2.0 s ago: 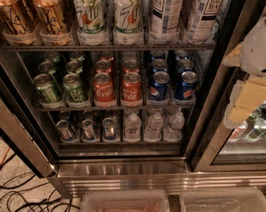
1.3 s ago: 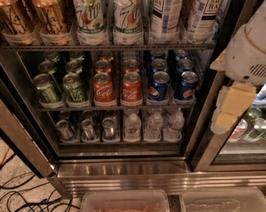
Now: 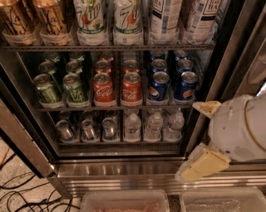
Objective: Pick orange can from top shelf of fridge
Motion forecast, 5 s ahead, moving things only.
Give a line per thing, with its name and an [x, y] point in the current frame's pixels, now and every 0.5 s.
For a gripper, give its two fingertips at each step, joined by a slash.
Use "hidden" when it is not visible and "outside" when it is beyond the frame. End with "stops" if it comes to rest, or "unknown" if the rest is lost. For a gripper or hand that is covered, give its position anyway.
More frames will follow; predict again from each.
robot gripper: [194, 105]/[177, 178] [190, 107]/[167, 176] [189, 102]/[164, 170] [185, 98]/[157, 165] [177, 86]/[140, 153] [168, 74]/[124, 141] [159, 62]/[109, 132] [156, 61]/[107, 131] [145, 64]/[94, 131] [132, 68]/[76, 133] [119, 67]/[56, 133]

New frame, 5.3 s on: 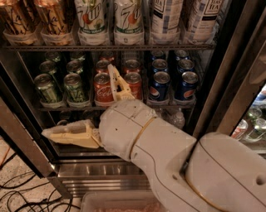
robot gripper: [110, 66]/[43, 133] [98, 57]/[41, 129] [86, 47]/[39, 125] [78, 51]/[24, 123] [76, 49]/[15, 118] [81, 44]/[14, 106] [84, 41]/[13, 98] [83, 40]/[12, 96] [86, 44]/[17, 96] [86, 47]/[18, 94] [74, 43]/[6, 87]

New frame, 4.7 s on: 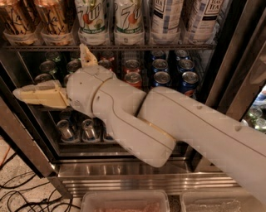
robot gripper: [82, 45]/[14, 93] [71, 42]/[3, 85] [60, 36]/[0, 79] [51, 30]/[0, 74] [52, 27]/[0, 72] [53, 25]/[0, 69] [34, 33]/[0, 53] [40, 29]/[0, 58] [38, 30]/[0, 56] [41, 29]/[1, 56] [54, 27]/[2, 58]

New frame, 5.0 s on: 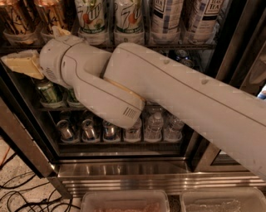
robot gripper: [54, 27]/[2, 58] [54, 25]/[7, 55] [48, 25]/[10, 50] [43, 23]/[4, 49] [41, 20]/[3, 45] [41, 17]/[4, 40] [41, 14]/[5, 35] [39, 13]/[3, 36] [36, 13]/[1, 36] [34, 11]/[0, 35] [30, 9]/[0, 31]

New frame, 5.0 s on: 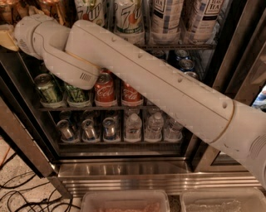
orange La Croix can: [16, 19] [15, 19] [15, 19] [15, 19] [14, 17] [12, 13] [11, 10] [10, 7] [9, 5] [9, 7] [9, 13]
robot gripper: [30, 9]/[0, 31] [26, 7]/[0, 25] [25, 7]/[0, 23] [25, 7]/[0, 23] [23, 4]/[0, 21] [22, 1]/[0, 18] [21, 0]/[0, 15] [20, 0]/[0, 12] [18, 0]/[0, 10] [18, 0]/[0, 12] [19, 0]/[0, 20]

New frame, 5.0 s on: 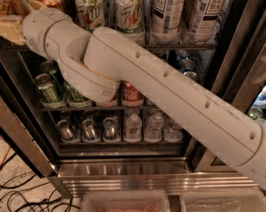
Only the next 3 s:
orange La Croix can: [9, 13] [8, 21] [9, 26] [10, 36] [17, 51] [33, 61] [58, 63]
robot gripper: [19, 0]/[0, 20] [17, 4]/[0, 28] [18, 10]/[0, 34] [19, 22]/[0, 48] [23, 38]/[1, 64] [36, 50]/[12, 73] [61, 54]/[39, 72]

